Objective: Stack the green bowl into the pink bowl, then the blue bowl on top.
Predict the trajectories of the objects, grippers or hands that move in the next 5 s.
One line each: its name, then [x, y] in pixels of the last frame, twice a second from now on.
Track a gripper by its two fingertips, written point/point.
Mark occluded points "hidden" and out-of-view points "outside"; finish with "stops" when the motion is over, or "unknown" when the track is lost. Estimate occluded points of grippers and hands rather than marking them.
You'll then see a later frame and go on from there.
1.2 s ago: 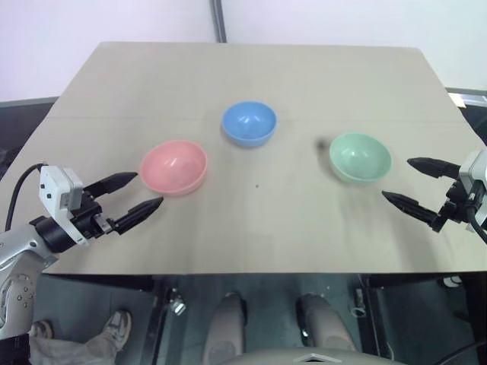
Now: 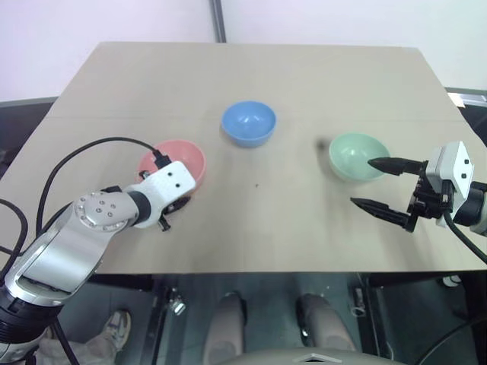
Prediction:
pink bowl: [172, 167] [215, 187] [224, 186] [224, 186] [226, 175] [243, 172] [253, 173] stops
green bowl: [360, 158] [360, 158] [360, 158] [360, 158] [360, 158] [360, 158] [360, 158] [360, 158] [324, 160] [263, 164] [251, 170]
left gripper: [174, 176]/[191, 198] [237, 196]/[239, 204] [244, 183]/[247, 202] [232, 185]/[237, 219] [228, 192]/[231, 210] [240, 186]/[244, 208] [235, 170]/[246, 207] [223, 163]/[235, 207] [205, 171]/[217, 213] [179, 183]/[193, 217] [175, 140]/[191, 175]
right gripper: [368, 162]/[350, 198] [369, 161]/[349, 198] [372, 164]/[352, 200] [371, 162]/[352, 198] [369, 162]/[350, 199] [369, 162]/[350, 198] [357, 157]/[337, 188] [342, 160]/[328, 179] [304, 166]/[297, 179] [248, 168]/[244, 183] [265, 154]/[259, 177]

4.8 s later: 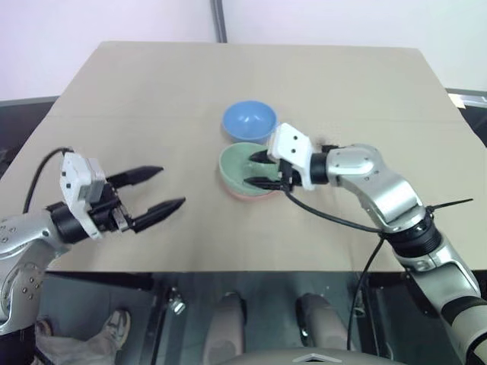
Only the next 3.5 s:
blue bowl: [250, 124] [250, 124] [250, 124] [240, 112] [236, 80] [252, 129] [255, 157] [254, 160]
left gripper: [164, 168]/[186, 198] [192, 99]/[199, 139] [233, 116]/[223, 144] [231, 132]/[228, 137] [218, 108]/[217, 113] [231, 135]/[229, 147] [217, 133]/[223, 159] [189, 134]/[212, 167]
right gripper: [248, 158]/[243, 180] [291, 148]/[283, 173] [314, 144]/[302, 170] [326, 141]/[314, 167] [332, 135]/[312, 175] [331, 144]/[313, 183] [338, 149]/[320, 187] [348, 154]/[331, 190]

